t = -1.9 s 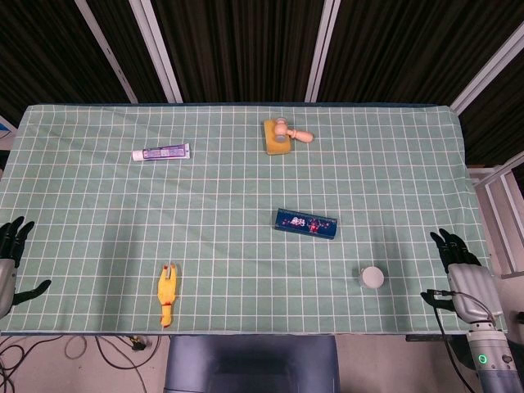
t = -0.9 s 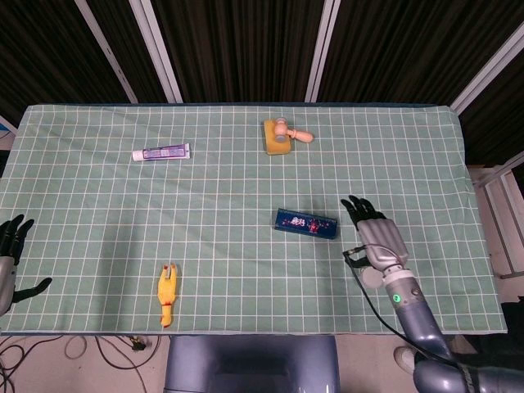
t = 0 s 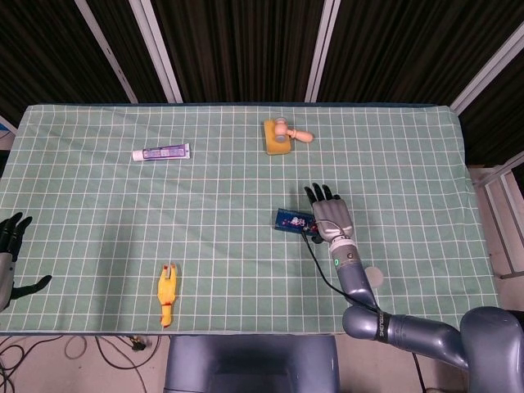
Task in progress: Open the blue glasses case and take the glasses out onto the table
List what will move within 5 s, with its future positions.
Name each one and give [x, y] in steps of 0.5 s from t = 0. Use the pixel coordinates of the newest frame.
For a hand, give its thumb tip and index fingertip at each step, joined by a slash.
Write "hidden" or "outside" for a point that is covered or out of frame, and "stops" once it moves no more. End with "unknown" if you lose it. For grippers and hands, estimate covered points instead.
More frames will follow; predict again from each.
blue glasses case: [305, 223] [306, 222] [306, 222] [306, 222] [306, 222] [306, 222] [306, 222] [308, 221] [309, 219] [308, 213] [307, 210]
right robot hand: [313, 238]/[305, 188] [318, 234]/[313, 184] [301, 239]/[297, 192] [292, 241]/[287, 199] [285, 244]/[280, 205] [285, 244]/[278, 208] [288, 242]/[279, 208] [290, 239]/[281, 207] [294, 228]/[287, 197] [295, 209]/[288, 171] [304, 220]/[296, 181]

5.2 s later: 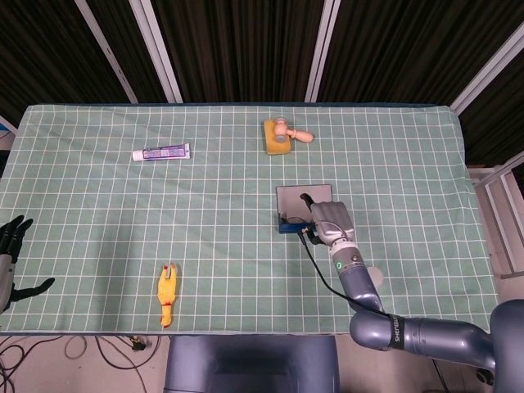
blue glasses case: [307, 210] [307, 210] [303, 215] [304, 232] [317, 248] [333, 255] [353, 260] [356, 253] stops
wire-rimmed glasses: [307, 219] [307, 219] [309, 223] [315, 234] [327, 243] [337, 244] [352, 246] [354, 242] stops
small white jar: [372, 277] [372, 277] [372, 277] [372, 277] [372, 277] hidden hidden [394, 296] stops
right robot hand: [309, 233]/[301, 196] [300, 245]/[293, 214] [295, 255]/[291, 229] [305, 261]/[304, 245] [342, 276]/[339, 252] [363, 273]/[360, 249] [376, 268]/[375, 243] [369, 257]/[369, 232] [362, 243]/[362, 218] [359, 236]/[360, 212] [359, 235]/[361, 215]

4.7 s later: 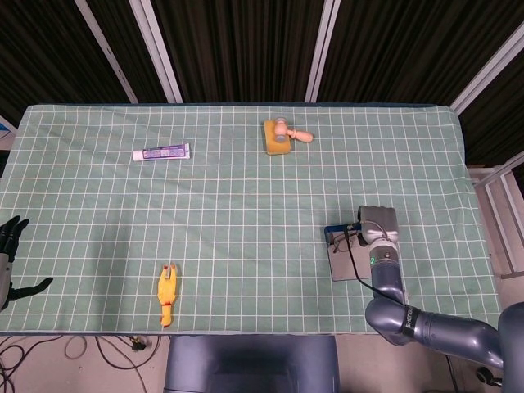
blue glasses case: [357, 251] [357, 251] [356, 254] [355, 255] [343, 249] [322, 237] [301, 223] [300, 223] [299, 220] [300, 217] [301, 216]
wire-rimmed glasses: [355, 241] [355, 241] [352, 245] [351, 246] [339, 239] [318, 228] [297, 216] [298, 219] [296, 219] [296, 217] [299, 223]
right robot hand: [359, 235]/[360, 213] [359, 236]/[361, 216] [358, 236]/[360, 219] [357, 237]/[360, 219] [346, 230]/[350, 210] [324, 218]/[328, 200] [305, 209]/[308, 193] [305, 210]/[306, 193] [302, 208]/[305, 192] [304, 206]/[307, 190] [305, 205]/[308, 189]

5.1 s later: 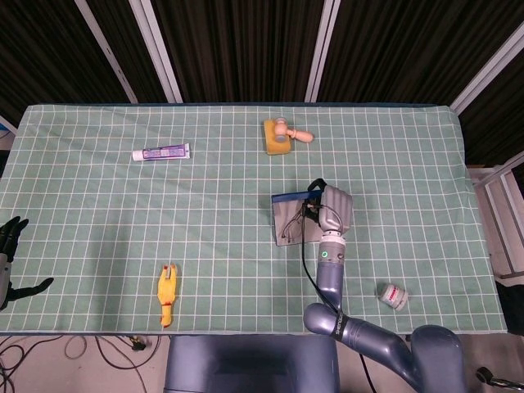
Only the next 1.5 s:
blue glasses case: [301, 216] [302, 217] [303, 204] [302, 197]
wire-rimmed glasses: [300, 224] [309, 255] stops
right robot hand: [305, 205]/[309, 189] [306, 205]/[309, 189] [306, 193]/[310, 175] [304, 190]/[316, 153]

